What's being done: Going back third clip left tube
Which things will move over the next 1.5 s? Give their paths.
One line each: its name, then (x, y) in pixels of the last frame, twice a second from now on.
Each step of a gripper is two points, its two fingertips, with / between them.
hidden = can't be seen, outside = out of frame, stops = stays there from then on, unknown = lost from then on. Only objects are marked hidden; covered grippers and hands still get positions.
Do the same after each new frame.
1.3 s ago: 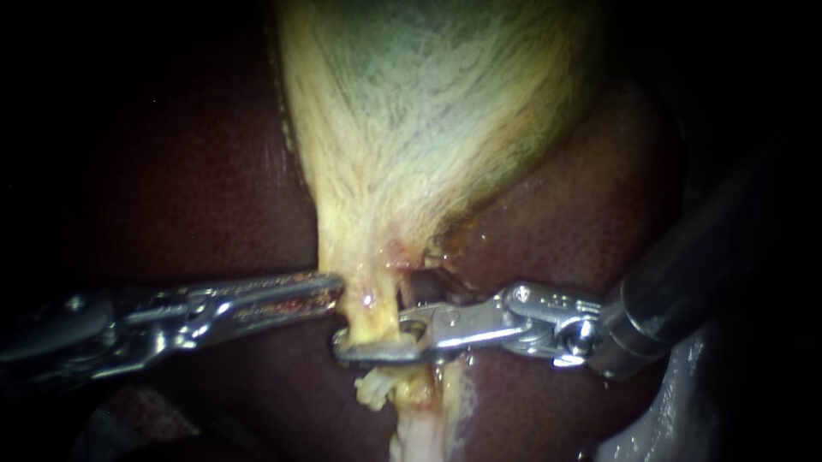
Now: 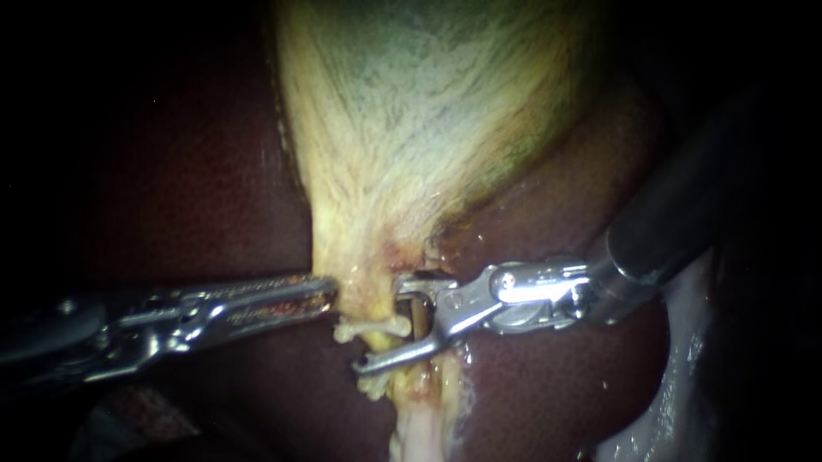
left gripper: (337, 285)/(331, 305) (336, 284)/(331, 305) (337, 282)/(332, 303) (351, 274)/(346, 295)
right gripper: (390, 284)/(356, 368) (418, 288)/(412, 367) (466, 258)/(475, 338) (492, 239)/(502, 321)

